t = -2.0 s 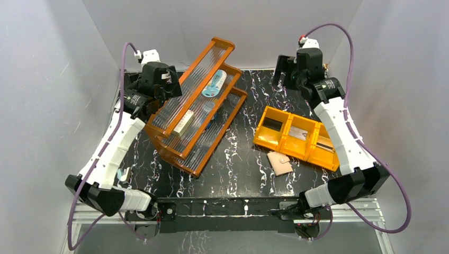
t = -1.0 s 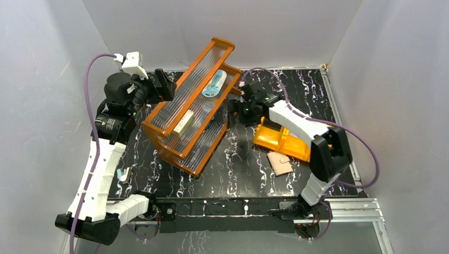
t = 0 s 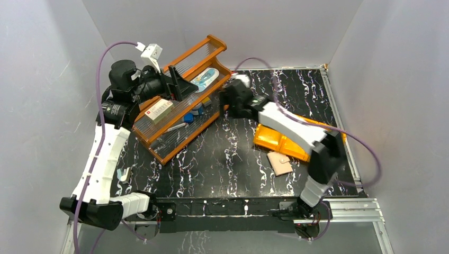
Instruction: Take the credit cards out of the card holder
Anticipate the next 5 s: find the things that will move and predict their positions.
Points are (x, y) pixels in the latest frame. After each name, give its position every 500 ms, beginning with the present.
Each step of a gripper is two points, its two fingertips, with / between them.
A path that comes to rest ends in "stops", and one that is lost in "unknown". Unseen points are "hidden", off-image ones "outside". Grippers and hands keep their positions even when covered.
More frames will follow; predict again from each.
orange wooden shelf rack: (178, 101) (177, 100) (177, 100) (176, 100) (162, 91) (157, 88) (155, 86) (155, 86) (145, 84) (138, 82) (133, 82)
robot's left gripper: (184, 82)/(198, 86) (212, 97)/(225, 101) (221, 103)/(234, 108) (219, 99)/(235, 104) (194, 103)/(211, 106) (207, 100)/(222, 105) (216, 98)/(231, 103) (199, 100)/(215, 103) (183, 104)/(200, 104) (172, 112)/(189, 110) (174, 118)/(191, 116)
robot's right gripper: (223, 114)/(243, 113) (266, 93)/(289, 100) (284, 102)/(306, 110) (280, 109)/(301, 117) (278, 111)/(298, 118) (278, 112)/(298, 119) (278, 112)/(299, 120) (276, 114)/(297, 121) (275, 116)/(295, 123) (274, 116)/(294, 123) (280, 121)/(300, 128)

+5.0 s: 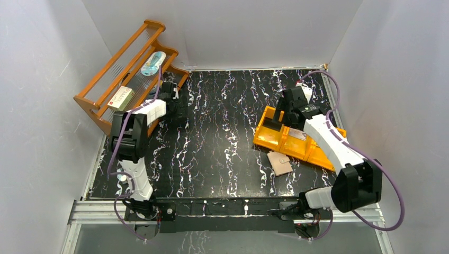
yellow three-compartment bin: (299, 138) (296, 137) (280, 128) (250, 115) (242, 118) stops
tan card holder: (280, 163) (280, 163) (280, 163) (280, 163) (280, 163) (280, 163) (280, 163) (280, 163) (265, 161) (246, 161) (246, 161)
robot's left gripper: (170, 118)/(187, 116) (189, 113)/(205, 113) (189, 118)/(205, 116) (181, 121)/(199, 119) (171, 122)/(190, 118) (172, 122)/(191, 118) (177, 125)/(194, 120) (180, 128)/(197, 124) (186, 135)/(200, 131) (188, 135)/(202, 132) (200, 142)/(211, 140)
robot's right gripper: (279, 120)/(299, 126) (276, 121)/(294, 129) (252, 114)/(269, 118) (223, 117)/(239, 116) (215, 125)/(231, 122) (239, 112)/(259, 112) (276, 144)/(294, 153) (276, 157)/(293, 164) (255, 158)/(269, 162) (260, 146)/(278, 151) (248, 153)/(261, 156)

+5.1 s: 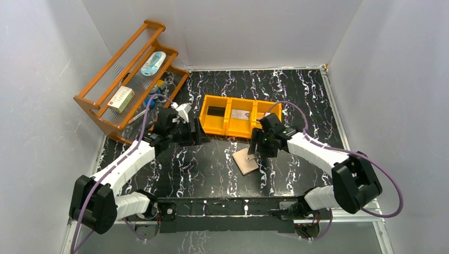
tan card holder: (246, 161) (235, 162) stops
robot's left gripper: (199, 141)/(210, 140) (202, 153)/(211, 150) (202, 154)/(211, 152) (202, 154)/(211, 152) (206, 155)/(215, 153) (207, 155)/(217, 153) (201, 153)/(213, 151) (199, 153)/(211, 151) (201, 152)/(213, 150) stops
robot's right gripper: (249, 153)/(262, 155) (233, 163)/(245, 163) (231, 154)/(242, 153) (235, 159)/(243, 158) (237, 157)/(240, 157) (236, 153)/(247, 154) (229, 157)/(242, 155) (236, 156)/(242, 155) (242, 155)/(249, 155) (240, 156)/(247, 155) (241, 154)/(244, 153)

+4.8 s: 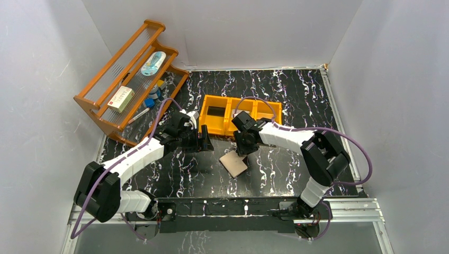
tan card holder: (234, 164) (231, 163) (225, 161) (224, 160) (227, 159) (229, 159) (228, 160) (227, 161) (228, 161) (231, 163) (231, 163)
robot's left gripper: (202, 150)/(215, 149) (202, 149)/(215, 147) (197, 146)/(211, 144) (195, 145)/(210, 143) (198, 146)/(212, 143) (209, 150)/(220, 148) (218, 153)/(228, 153) (229, 161)/(237, 162) (230, 162)/(238, 162) (227, 160)/(236, 161) (220, 156)/(232, 157)
robot's right gripper: (241, 154)/(247, 152) (241, 152)/(242, 152) (232, 146)/(232, 146) (226, 147)/(227, 147) (249, 154)/(250, 155) (250, 163)/(251, 164) (252, 159)/(255, 160) (245, 146)/(253, 148) (235, 145)/(241, 148) (241, 155)/(246, 157) (243, 158)/(249, 160)

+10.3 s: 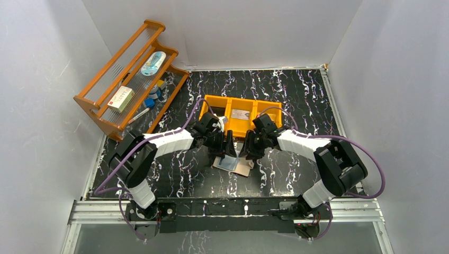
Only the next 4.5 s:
robot's left gripper: (227, 157)/(237, 156) (228, 159)/(237, 158) (227, 161)/(236, 160) (226, 161)/(236, 160) (225, 159)/(235, 158) (224, 158)/(235, 157) (229, 150)/(240, 150) (231, 156)/(241, 156) (232, 163)/(239, 163) (237, 163)/(243, 162)
robot's right gripper: (239, 155)/(246, 158) (234, 144)/(241, 147) (233, 154)/(241, 157) (237, 156)/(238, 156) (237, 156)/(237, 156) (237, 156)/(237, 156) (237, 156)/(237, 156) (237, 156)/(237, 156) (235, 155)/(238, 156) (244, 145)/(250, 148)

